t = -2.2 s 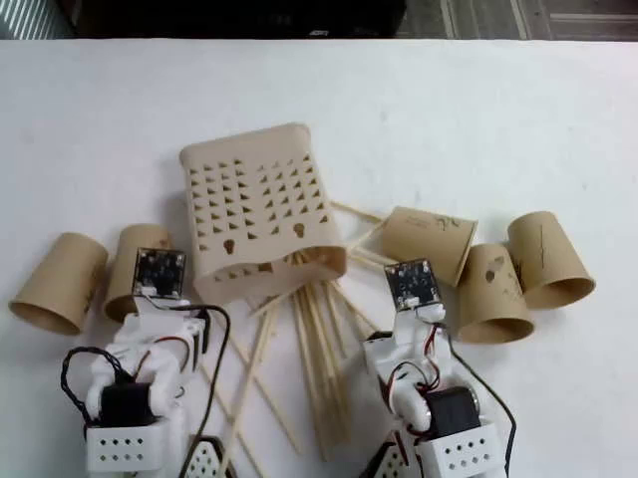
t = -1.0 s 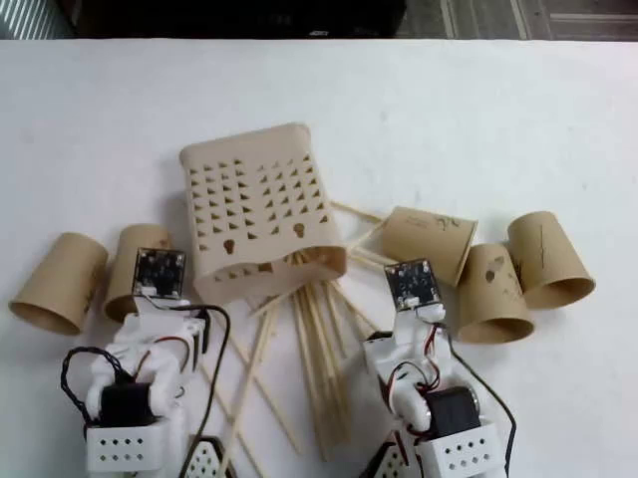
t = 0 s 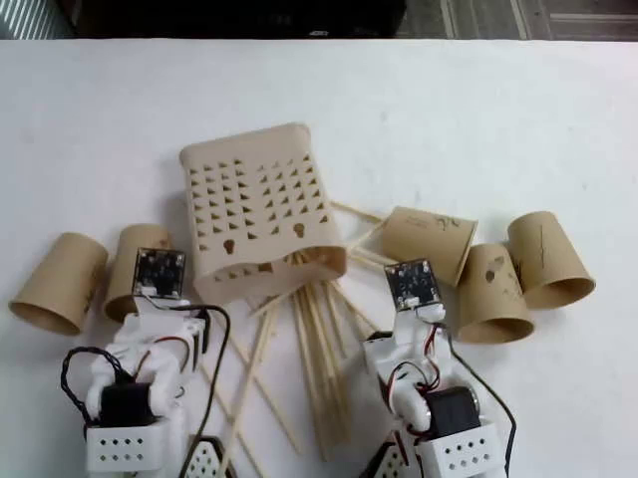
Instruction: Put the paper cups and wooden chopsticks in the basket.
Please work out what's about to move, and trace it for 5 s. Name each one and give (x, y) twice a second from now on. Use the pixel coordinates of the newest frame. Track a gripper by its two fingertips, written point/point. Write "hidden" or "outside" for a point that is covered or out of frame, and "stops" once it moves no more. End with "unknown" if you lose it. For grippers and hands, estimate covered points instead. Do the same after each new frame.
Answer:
beige plastic basket: (263, 213) (263, 213) (263, 213) (263, 213) (263, 213) (264, 212) (267, 207) (273, 201) (282, 179) (291, 148) (300, 116)
right gripper: (387, 335)/(398, 332) (387, 335)/(398, 332) (388, 334)/(399, 331) (404, 283)/(415, 279) (359, 267)/(381, 255) (328, 255)/(351, 241) (331, 230)/(344, 222) (337, 187)/(349, 181) (345, 154)/(356, 151) (354, 129)/(365, 128) (363, 105)/(374, 104)

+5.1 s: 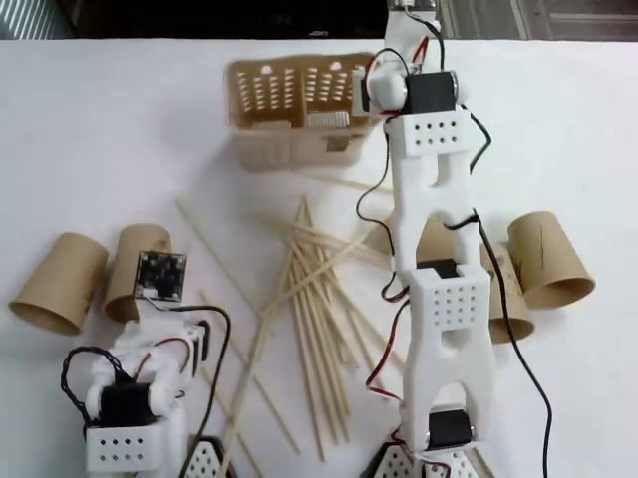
beige plastic basket: (302, 110) (299, 96) (299, 97) (299, 99) (299, 103) (298, 112) (298, 123) (304, 153) (306, 148) stops
right gripper: (365, 100)/(376, 100) (354, 82)/(369, 80) (315, 110)/(341, 89) (305, 123)/(329, 95) (309, 125)/(323, 103) (312, 135)/(318, 122) (311, 152)/(315, 140) (314, 175)/(318, 163) (310, 163)/(319, 145) (314, 169)/(330, 146) (331, 200)/(357, 175)

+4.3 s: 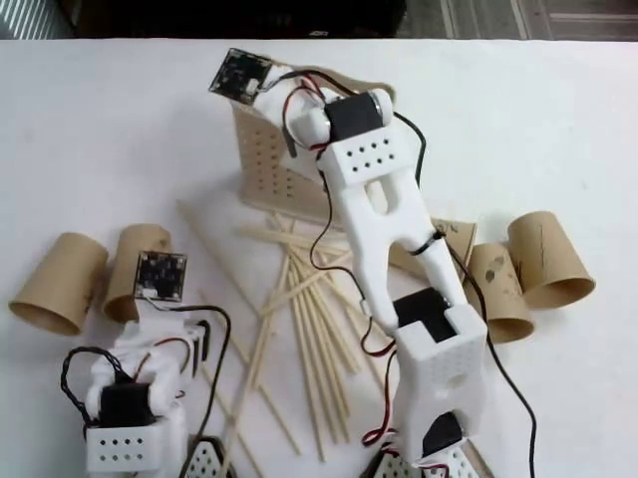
brown paper cup: (429, 246) (429, 246) (429, 246) (429, 246) (429, 246) (429, 246) (429, 246) (430, 246) (433, 246) (413, 247) (393, 250)
right gripper: (307, 156)/(319, 134) (324, 187)/(346, 163) (346, 223)/(374, 197) (375, 264)/(404, 238) (404, 305)/(433, 280) (409, 312)/(437, 287) (408, 303)/(438, 279) (414, 273)/(450, 256) (433, 260)/(474, 253) (432, 248)/(474, 241) (431, 237)/(473, 230)

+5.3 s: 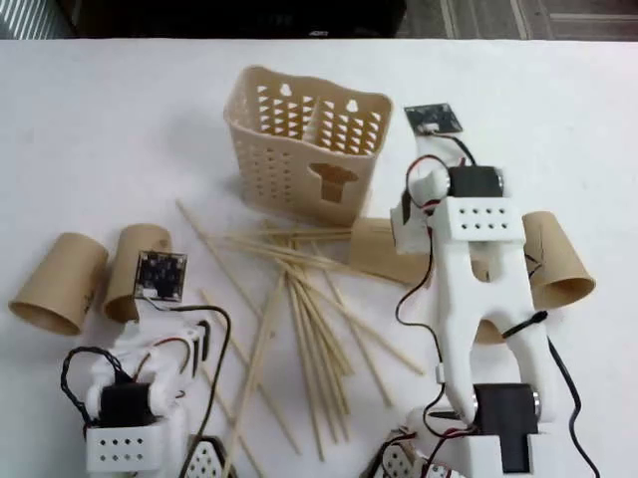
brown paper cup: (393, 250) (393, 250) (389, 250) (405, 252) (423, 207) (405, 171) (381, 247) (384, 253) stops
stained brown paper cup: (493, 295) (493, 295) (493, 295) (493, 295) (493, 295) (493, 295) (493, 295) (493, 295) (493, 295) (493, 295) (467, 314)
right gripper: (411, 251)/(453, 244) (419, 254)/(455, 251) (417, 260)/(437, 257) (426, 252)/(438, 249) (445, 202)/(457, 198) (424, 118)/(441, 112) (384, 70)/(415, 63) (412, 163)/(449, 144) (466, 275)/(498, 247) (483, 326)/(501, 298) (482, 333)/(491, 318)

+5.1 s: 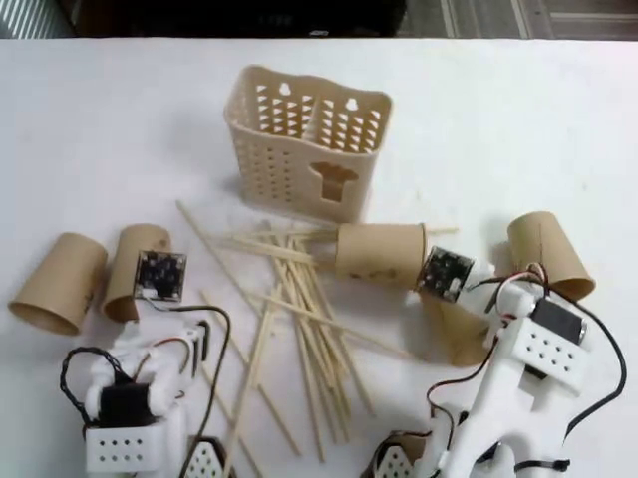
stained brown paper cup: (461, 319) (472, 307) (484, 292) (488, 258) (448, 199) (384, 135) (344, 113) (342, 123) (343, 130) stops
right gripper: (481, 334)/(488, 321) (490, 313)/(499, 303) (500, 283)/(510, 273) (503, 248)/(513, 239) (475, 186)/(487, 179) (424, 116)/(437, 113) (383, 95)/(396, 92) (375, 88)/(404, 84) (392, 96)/(431, 89) (435, 172)/(474, 168) (489, 282)/(530, 285)

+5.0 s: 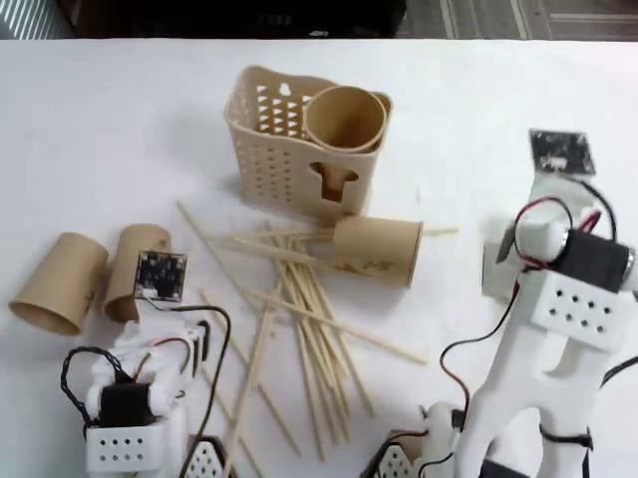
brown paper cup: hidden hidden (546, 261) (536, 259) (531, 259) (531, 259) (531, 259) (531, 259) (531, 259) (527, 255) (522, 250)
right gripper: (489, 282)/(530, 285) (491, 291)/(533, 295) (493, 298)/(533, 303) (502, 294)/(522, 298) (505, 291)/(518, 293) (515, 263)/(533, 263) (491, 270)/(533, 266) (485, 275)/(527, 272) (478, 280)/(521, 279) (480, 278)/(515, 277) (484, 275)/(509, 274)

